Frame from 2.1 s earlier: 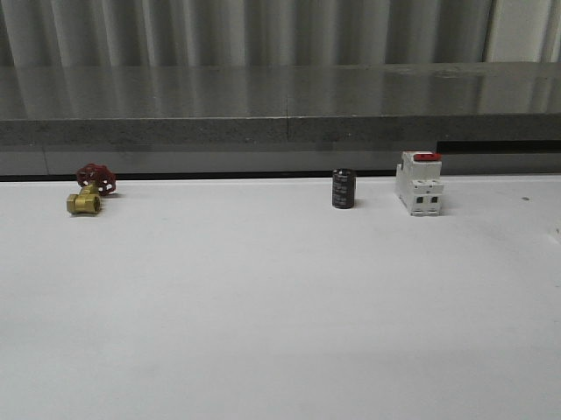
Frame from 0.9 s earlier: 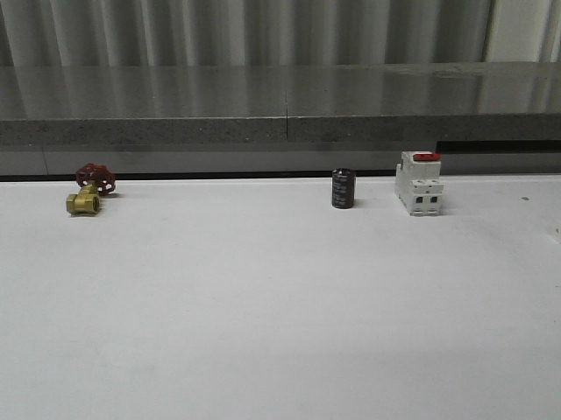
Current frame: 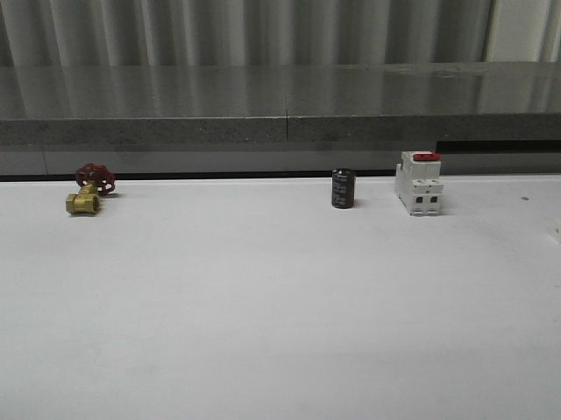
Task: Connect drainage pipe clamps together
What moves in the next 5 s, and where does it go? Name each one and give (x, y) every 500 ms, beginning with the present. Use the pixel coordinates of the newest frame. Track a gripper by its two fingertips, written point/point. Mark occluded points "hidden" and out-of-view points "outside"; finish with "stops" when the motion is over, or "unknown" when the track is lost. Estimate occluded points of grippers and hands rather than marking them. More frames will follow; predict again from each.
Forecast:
white half-ring pipe clamp: hidden hidden hidden hidden hidden (75, 194) (135, 217) (194, 247) (193, 264) stops
robot's left gripper: outside outside outside outside outside outside (149, 220)/(164, 218) (158, 270)/(173, 268) (156, 276)/(180, 272) (136, 246)/(202, 242) outside/(42, 14)

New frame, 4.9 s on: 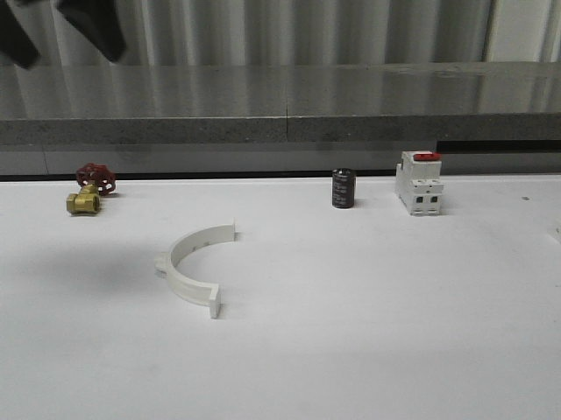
white half-ring pipe clamp: (558, 232) (558, 232) (558, 232) (558, 232) (558, 232) (558, 232) (558, 232) (558, 231) (529, 225) (380, 202) (319, 228)
robot's left gripper: (37, 58)/(103, 54) outside outside outside stops
robot's right gripper: outside outside outside outside outside outside outside outside outside (410, 207)/(431, 208) (312, 239)/(332, 240)

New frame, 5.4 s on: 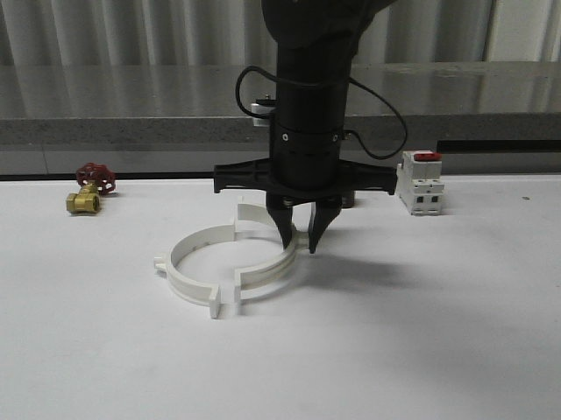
white half-ring pipe clamp: (269, 249) (263, 258) (255, 262) stops
robot's right gripper: (289, 249)/(309, 249) (285, 267)/(304, 268) (275, 266)/(295, 268) (259, 259)/(300, 263) (286, 112)/(329, 115) (450, 24)/(502, 24) outside outside outside outside outside

